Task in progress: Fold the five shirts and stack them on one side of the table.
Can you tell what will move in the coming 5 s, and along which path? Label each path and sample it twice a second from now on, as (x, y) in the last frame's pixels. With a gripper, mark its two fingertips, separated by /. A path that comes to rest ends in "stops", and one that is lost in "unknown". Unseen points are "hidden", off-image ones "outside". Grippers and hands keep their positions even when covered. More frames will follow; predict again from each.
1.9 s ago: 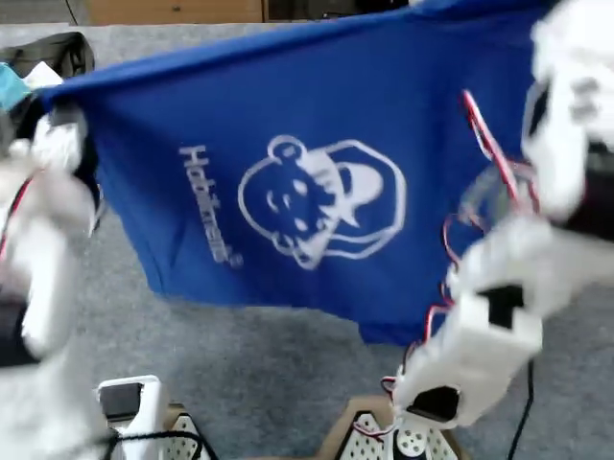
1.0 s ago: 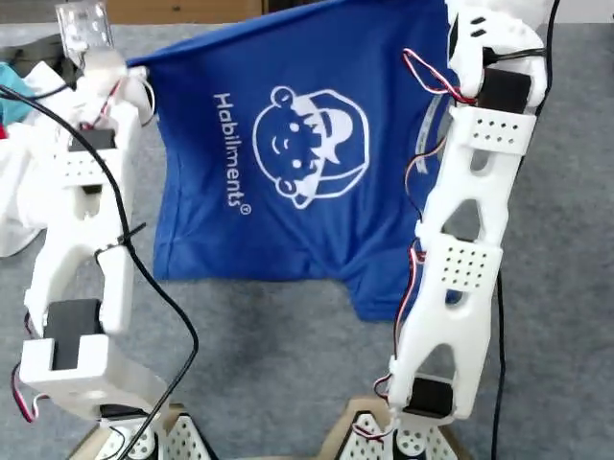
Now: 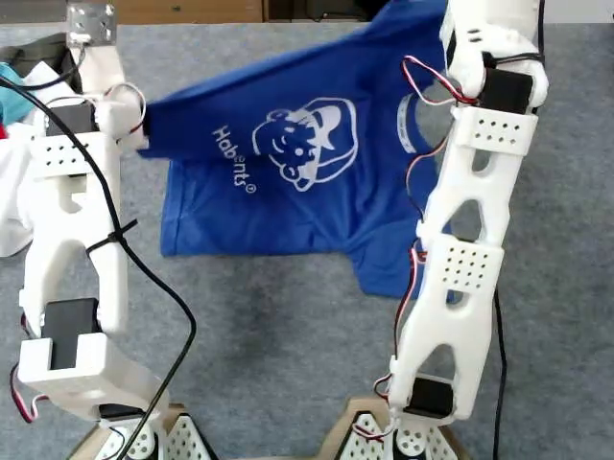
blue printed t-shirt: (321, 163) (324, 194) (331, 197) (332, 199) (329, 202) (327, 205) stops
left gripper: (137, 133)/(145, 130) (151, 186)/(158, 182) (179, 202)/(187, 200) (179, 199)/(186, 196) (178, 198)/(185, 195) (181, 214)/(190, 212) (167, 195)/(183, 189) (149, 165)/(174, 154) (154, 165)/(177, 155) (160, 165)/(180, 157) (165, 166)/(182, 159)
right gripper: (449, 23)/(459, 21) (455, 107)/(463, 109) (481, 114)/(490, 117) (475, 149)/(483, 152) (444, 207)/(452, 210) (429, 246)/(439, 249) (430, 229)/(446, 227) (434, 198)/(458, 192) (427, 179)/(450, 173) (420, 160)/(443, 153) (420, 149)/(442, 143)

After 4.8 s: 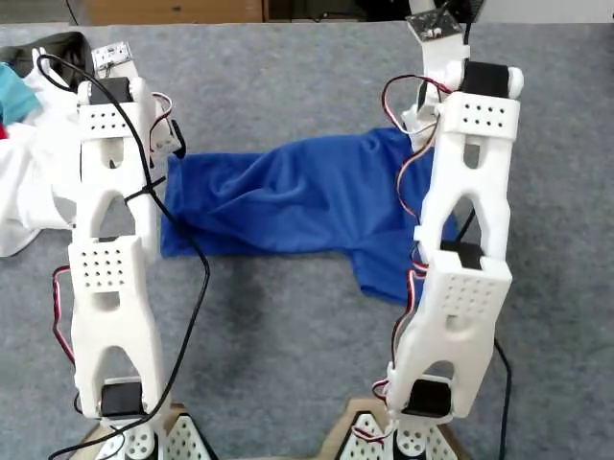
blue printed t-shirt: (326, 207) (326, 207) (326, 207) (325, 205) (322, 201) (320, 200) (320, 200) (320, 200) (320, 200) (316, 197) (307, 190)
left gripper: (163, 165)/(181, 157) (169, 167)/(183, 162) (174, 170)/(185, 166) (175, 157)/(184, 153) (173, 139)/(186, 134) (170, 144)/(195, 135) (155, 158)/(173, 149) (172, 167)/(186, 163) (172, 171)/(182, 168) (172, 149)/(180, 145) (175, 114)/(183, 110)
right gripper: (415, 149)/(438, 142) (427, 149)/(448, 145) (439, 149)/(458, 148) (444, 149)/(461, 149) (443, 150)/(461, 150) (439, 151)/(456, 151) (434, 151)/(449, 151) (430, 155)/(441, 155) stops

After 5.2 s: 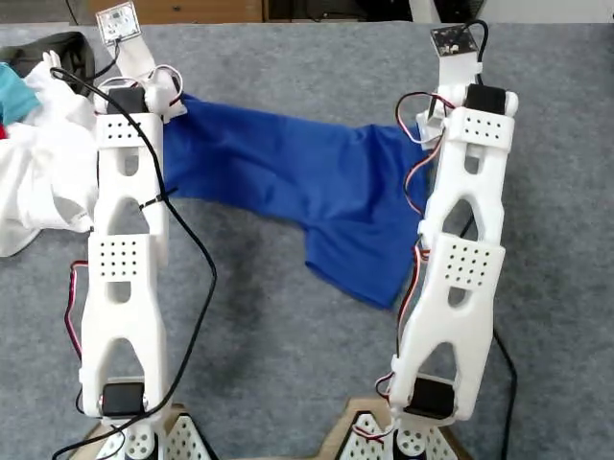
blue printed t-shirt: (305, 188) (300, 184) (300, 184) (300, 183) (300, 183) (300, 183) (300, 183) (300, 183) (300, 183) (312, 181) (330, 178)
left gripper: (177, 105)/(184, 102) (176, 92)/(183, 88) (169, 95)/(178, 89) (163, 98)/(172, 89) (142, 126)/(153, 118) (116, 160)/(130, 154) (91, 195)/(107, 190) (94, 248)/(120, 245) (102, 279)/(127, 276) (108, 286)/(126, 282) (110, 286)/(125, 282)
right gripper: (430, 155)/(441, 155) (430, 155)/(441, 155) (429, 155)/(441, 155) (429, 155)/(441, 155) (418, 161)/(433, 159) (405, 168)/(423, 163) (392, 175)/(413, 168) (392, 206)/(412, 201) (388, 200)/(405, 199) (403, 180)/(416, 181) (432, 168)/(442, 170)

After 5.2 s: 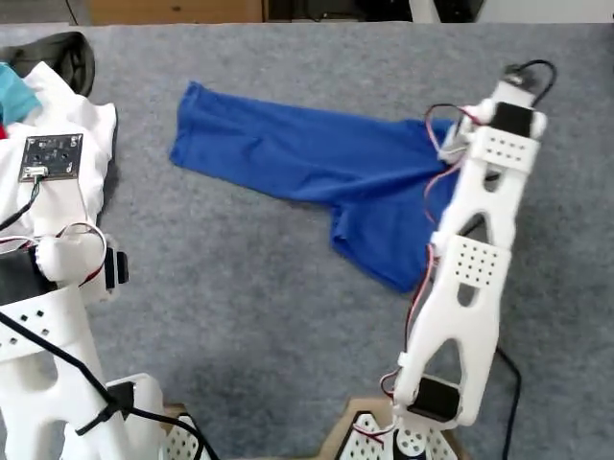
blue printed t-shirt: (338, 176) (386, 171) (386, 171) (386, 171) (385, 170) (384, 170) (381, 170) (378, 170) stops
left gripper: (110, 287)/(124, 282) (157, 281)/(171, 277) (218, 241)/(231, 237) (210, 204)/(232, 196) (205, 174)/(231, 164) (206, 170)/(222, 164) (205, 166)/(214, 164) (203, 165)/(211, 162) stops
right gripper: (444, 163)/(453, 166) (495, 150)/(503, 154) (493, 155)/(504, 158) (534, 148)/(547, 153) (566, 143)/(582, 149) (564, 146)/(579, 152) (562, 148)/(577, 154) (525, 179)/(542, 184) (443, 248)/(465, 251) (434, 264)/(458, 268) (434, 263)/(458, 268)

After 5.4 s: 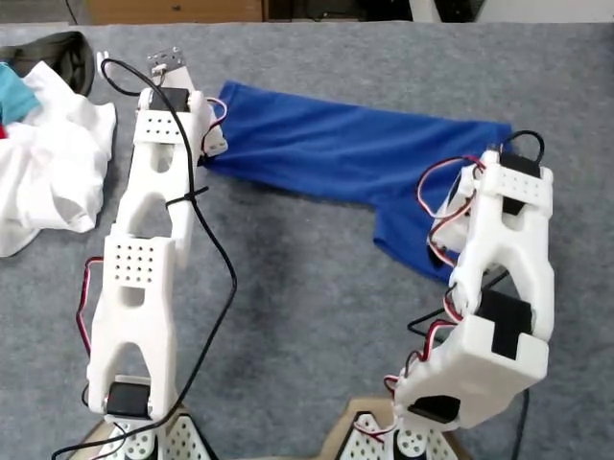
left gripper: (200, 164)/(207, 161) (200, 164)/(207, 161) (200, 164)/(207, 161) (200, 164)/(207, 161) (200, 164)/(207, 161) (200, 164)/(207, 161) (200, 164)/(207, 161) (200, 164)/(207, 161) (200, 164)/(207, 161) (200, 164)/(207, 161) (198, 150)/(206, 147)
right gripper: (435, 263)/(458, 268) (436, 262)/(458, 267) (446, 264)/(467, 270) (438, 269)/(457, 274) (429, 273)/(447, 277) (417, 274)/(435, 277) (406, 276)/(428, 277) (407, 274)/(428, 275) (416, 268)/(432, 271) (425, 261)/(437, 265) (439, 231)/(449, 234)

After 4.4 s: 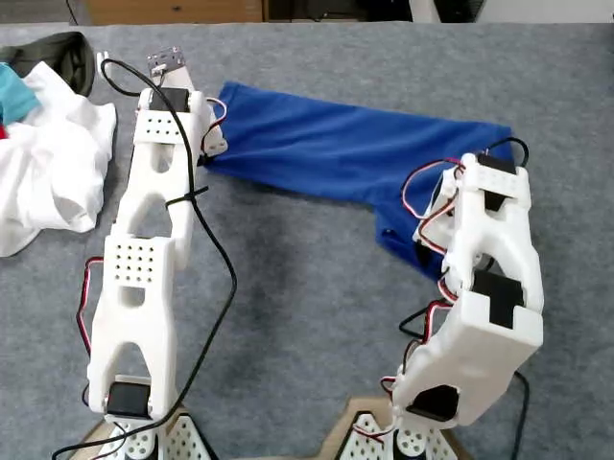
blue printed t-shirt: (376, 170) (376, 170) (372, 167) (372, 158) (367, 131) (354, 132) (328, 176) (303, 195) (291, 153) (285, 165) (281, 182)
left gripper: (200, 164)/(207, 161) (200, 164)/(207, 161) (194, 95)/(201, 89) (203, 80)/(210, 74) (173, 47)/(180, 40) (136, 29)/(143, 22) (88, 35)/(98, 30) (65, 40)/(75, 36) (118, 49)/(125, 43) (114, 69)/(121, 63) (111, 105)/(119, 100)
right gripper: (423, 264)/(436, 267) (433, 249)/(442, 253) (466, 156)/(475, 160) (478, 107)/(486, 111) (527, 52)/(537, 55) (564, 21)/(575, 23) (582, 25)/(594, 28) (567, 23)/(579, 26) (467, 12)/(484, 8) (443, 26)/(472, 17) (382, 53)/(409, 45)

